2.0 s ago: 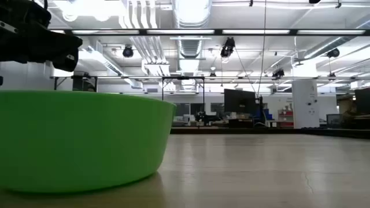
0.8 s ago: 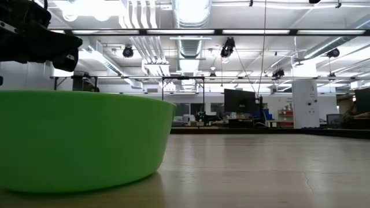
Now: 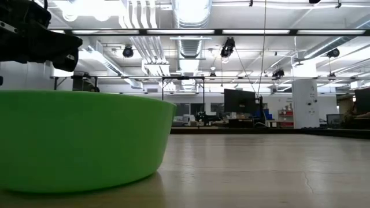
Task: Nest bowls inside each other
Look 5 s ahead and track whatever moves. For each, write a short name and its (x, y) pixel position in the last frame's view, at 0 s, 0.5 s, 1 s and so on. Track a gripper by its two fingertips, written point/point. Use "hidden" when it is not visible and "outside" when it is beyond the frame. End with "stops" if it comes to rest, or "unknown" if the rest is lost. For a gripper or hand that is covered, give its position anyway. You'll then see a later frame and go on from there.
black robot gripper: (82, 41)/(80, 44) (82, 41)/(80, 44) (82, 41)/(80, 44) (82, 41)/(80, 44) (82, 41)/(80, 44) (82, 42)/(81, 45) (83, 46)/(81, 49) (83, 51)/(81, 54) (85, 38)/(82, 41) (87, 28)/(85, 31) (91, 38)/(88, 39)

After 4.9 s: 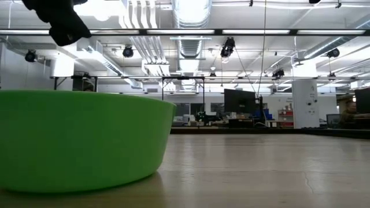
black robot gripper: (90, 36)/(87, 37) (92, 45)/(89, 46) (94, 44)/(91, 46) (99, 49)/(96, 50) (102, 54)/(98, 55) (102, 62)/(91, 67) (108, 72)/(93, 78) (108, 87)/(94, 92) (106, 98)/(94, 102) (104, 106)/(93, 110) (102, 114)/(92, 117)

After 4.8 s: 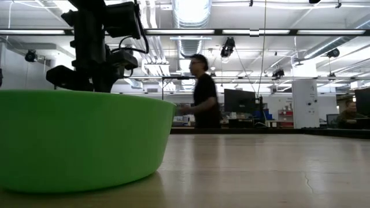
green bowl: hidden hidden hidden hidden hidden hidden (127, 79) (121, 66) (111, 64) (99, 63) (76, 66)
black robot gripper: (103, 112)/(92, 115) (101, 118)/(92, 121) (99, 125)/(91, 127) (97, 127)/(93, 128) (98, 122)/(95, 123) (102, 104)/(99, 104) (107, 78)/(105, 79) (102, 68)/(99, 68) (91, 66)/(89, 67) (77, 65)/(75, 66) (55, 66)/(53, 67)

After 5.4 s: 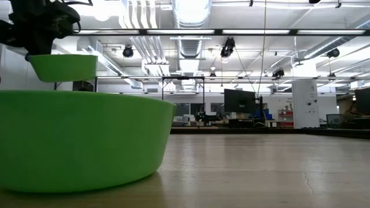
green bowl: (64, 68) (54, 72) (43, 74) (28, 72) (17, 77) (16, 83) (14, 87) (8, 82) (1, 77) (0, 74) (1, 72)
black robot gripper: (42, 69)/(39, 69) (30, 73)/(28, 74) (17, 76)/(15, 77) (1, 73)/(0, 73) (0, 77)/(0, 78) (0, 83)/(0, 84) (0, 87)/(0, 88) (0, 83)/(0, 83) (0, 79)/(0, 79) (0, 76)/(0, 77) (0, 73)/(0, 74)

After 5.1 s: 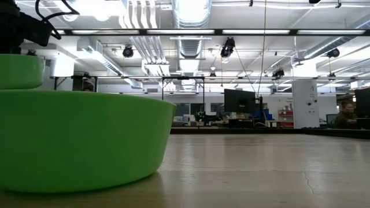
green bowl: (1, 72) (7, 77) (8, 85) (7, 92) (7, 99) (4, 101) (2, 102) (0, 103) hidden hidden hidden
black robot gripper: (0, 73)/(0, 73) (0, 79)/(0, 79) (0, 85)/(0, 86) (0, 92)/(0, 93) (0, 99)/(0, 99) (0, 98)/(0, 99) (0, 98)/(0, 98) (0, 94)/(0, 94) (8, 87)/(5, 87) (24, 86)/(20, 85) (39, 94)/(34, 93)

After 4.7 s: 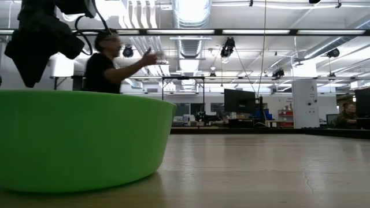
black robot gripper: (32, 87)/(28, 86) (43, 98)/(39, 97) (50, 107)/(45, 105) (50, 112)/(45, 110) (49, 111)/(45, 109) (49, 112)/(44, 111) (49, 113)/(44, 112) (45, 117)/(40, 116) (41, 117)/(37, 116) (48, 114)/(45, 113) (57, 110)/(54, 109)

